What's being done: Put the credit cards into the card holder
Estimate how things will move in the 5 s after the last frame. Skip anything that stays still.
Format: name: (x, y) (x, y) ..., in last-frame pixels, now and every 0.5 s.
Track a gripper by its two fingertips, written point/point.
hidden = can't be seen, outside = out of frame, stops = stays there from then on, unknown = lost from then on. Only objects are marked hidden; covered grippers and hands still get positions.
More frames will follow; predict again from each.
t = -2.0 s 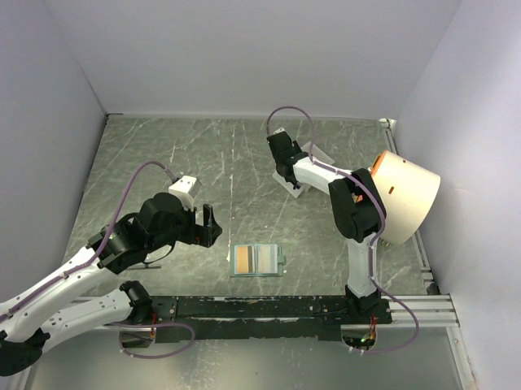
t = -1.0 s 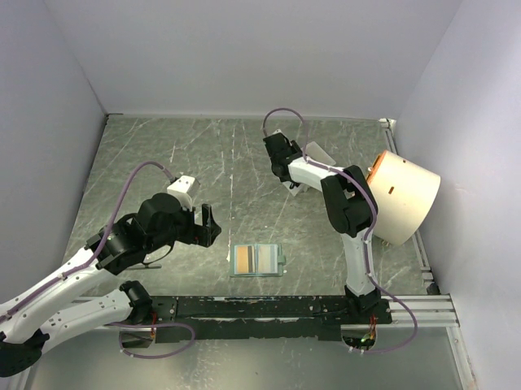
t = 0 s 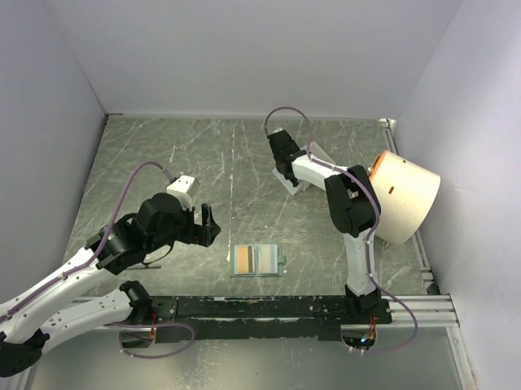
robot's left gripper: (194, 221)/(219, 228) (194, 221)/(219, 228) (194, 221)/(219, 228) (194, 221)/(219, 227) (194, 221)/(219, 227) (193, 220)/(218, 226) (194, 221)/(218, 227) (193, 221)/(218, 227) (193, 221)/(218, 226) (196, 222)/(220, 228) (213, 236)/(232, 237)
robot's right gripper: (299, 168)/(305, 164) (303, 169)/(309, 164) (309, 162)/(313, 159) (307, 164)/(312, 159) (308, 164)/(312, 161) (309, 163)/(311, 161) (309, 161)/(312, 158) (309, 160)/(310, 158) (303, 159)/(304, 158) (290, 161)/(291, 161) (287, 170)/(288, 169)

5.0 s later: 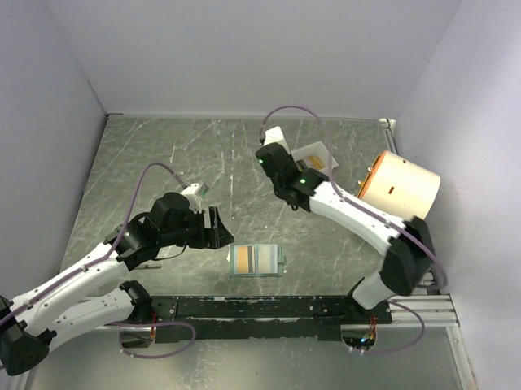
black credit card: hidden (260, 204) (245, 219) (245, 231) (245, 243) (247, 254) (250, 257) (251, 259) (252, 261) (254, 260) (256, 259)
robot's left gripper: (215, 237)/(233, 237) (229, 229)/(241, 225) (240, 218)/(245, 216) (240, 220)/(240, 220) (244, 237)/(244, 237) (247, 252)/(247, 252) (251, 254)/(251, 254) (251, 257)/(251, 257) stops
robot's right gripper: (285, 171)/(286, 171) (264, 202)/(265, 201) (252, 213)/(253, 213) (254, 219)/(257, 219) (264, 237)/(272, 238) (270, 252)/(278, 252) (272, 253)/(279, 252) stops

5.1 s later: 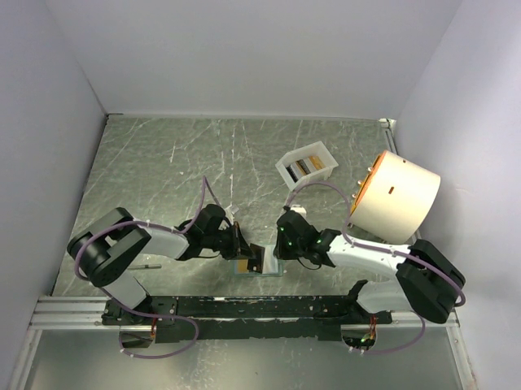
robot's left gripper: (255, 257)/(255, 257) (255, 255)/(255, 255) (256, 256)/(256, 256) (256, 257)/(258, 256) (252, 255)/(260, 252) (250, 253)/(258, 250) (247, 250)/(258, 246) (242, 250)/(255, 247) (244, 251)/(254, 248) (251, 253)/(259, 250) (256, 253)/(264, 250)
robot's right gripper: (274, 253)/(278, 253) (276, 253)/(279, 253) (275, 253)/(279, 254) (276, 254)/(280, 254) (279, 254)/(283, 254) (261, 244)/(264, 245) (265, 243)/(268, 244) (269, 244)/(274, 245) (274, 254)/(282, 255) (274, 258)/(280, 258) (272, 258)/(277, 259)

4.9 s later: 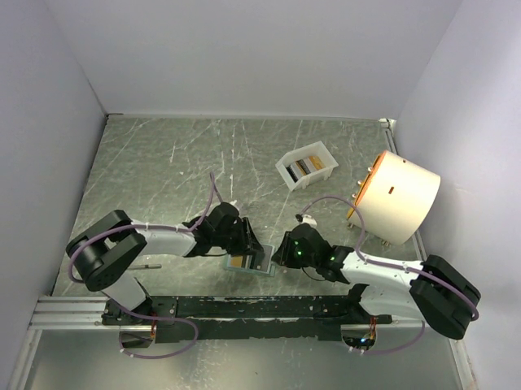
black credit card: (260, 258) (257, 258) (253, 260) (245, 258) (236, 256) (233, 257) (230, 257) (231, 255) (232, 254) stops
green folding card holder: (251, 258) (248, 258) (243, 259) (236, 254) (229, 250) (227, 250) (223, 249) (224, 249) (226, 248) stops
robot's left gripper: (255, 253)/(264, 250) (255, 253)/(265, 250) (246, 254)/(258, 251) (234, 247)/(246, 243) (227, 247)/(236, 244) (203, 236)/(214, 229) (195, 242)/(209, 233) (199, 245)/(209, 238) (200, 242)/(211, 234) (191, 238)/(204, 229) (198, 234)/(210, 225)
robot's right gripper: (272, 258)/(277, 259) (272, 259)/(277, 260) (266, 262)/(271, 263) (254, 263)/(259, 264) (246, 265)/(251, 264) (242, 264)/(249, 259) (239, 266)/(246, 258) (242, 261)/(245, 256) (240, 256)/(242, 253) (241, 256)/(244, 252) (240, 252)/(242, 248)

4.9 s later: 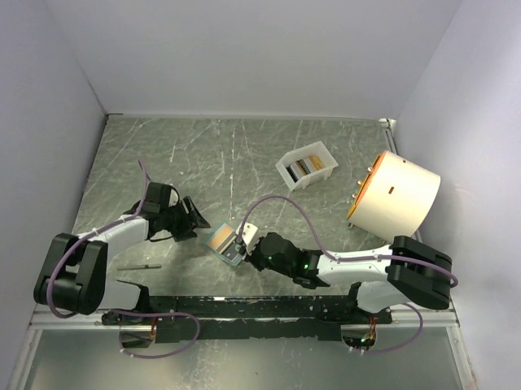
black credit card: (234, 252) (239, 254) (245, 257) (247, 259) (246, 259) (246, 259) (247, 259) (247, 258) (251, 259) (248, 253) (247, 251)
green folding card holder: (227, 245) (234, 248) (241, 250) (237, 253) (238, 253) (238, 253) (238, 252) (239, 252) (242, 253) (237, 250) (240, 249)
robot's left gripper: (196, 235)/(209, 226) (208, 236)/(218, 226) (218, 239)/(224, 229) (224, 240)/(230, 230) (206, 232)/(217, 223) (204, 240)/(216, 231) (212, 247)/(222, 238) (214, 249)/(223, 240) (209, 245)/(219, 237) (217, 248)/(225, 238) (223, 239)/(230, 230)
robot's right gripper: (240, 252)/(243, 248) (240, 251)/(243, 248) (239, 250)/(242, 247) (248, 248)/(256, 247) (254, 254)/(267, 257) (261, 257)/(268, 259) (250, 250)/(266, 255) (254, 254)/(270, 259) (268, 253)/(273, 254) (263, 244)/(266, 245) (258, 242)/(261, 242)

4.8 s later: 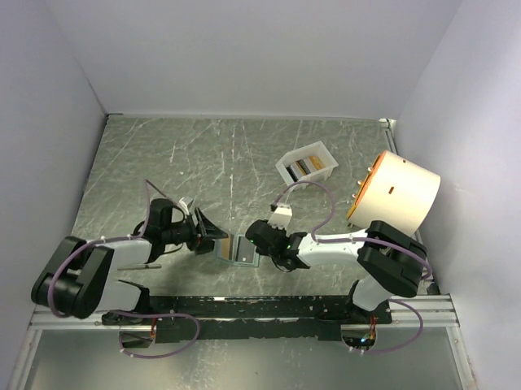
green folding card holder: (239, 249) (243, 248) (247, 251) (251, 253) stops
robot's left gripper: (221, 246)/(227, 236) (228, 241)/(234, 233) (241, 243)/(248, 237) (245, 248)/(252, 243) (250, 251)/(256, 247) stops
robot's right gripper: (259, 242)/(262, 242) (262, 246)/(267, 246) (266, 247)/(273, 248) (269, 246)/(273, 247) (274, 245)/(275, 245) (269, 241)/(281, 241) (267, 241)/(279, 240) (262, 250)/(269, 248) (264, 251)/(269, 248) (260, 250)/(272, 243) (256, 253)/(266, 247)

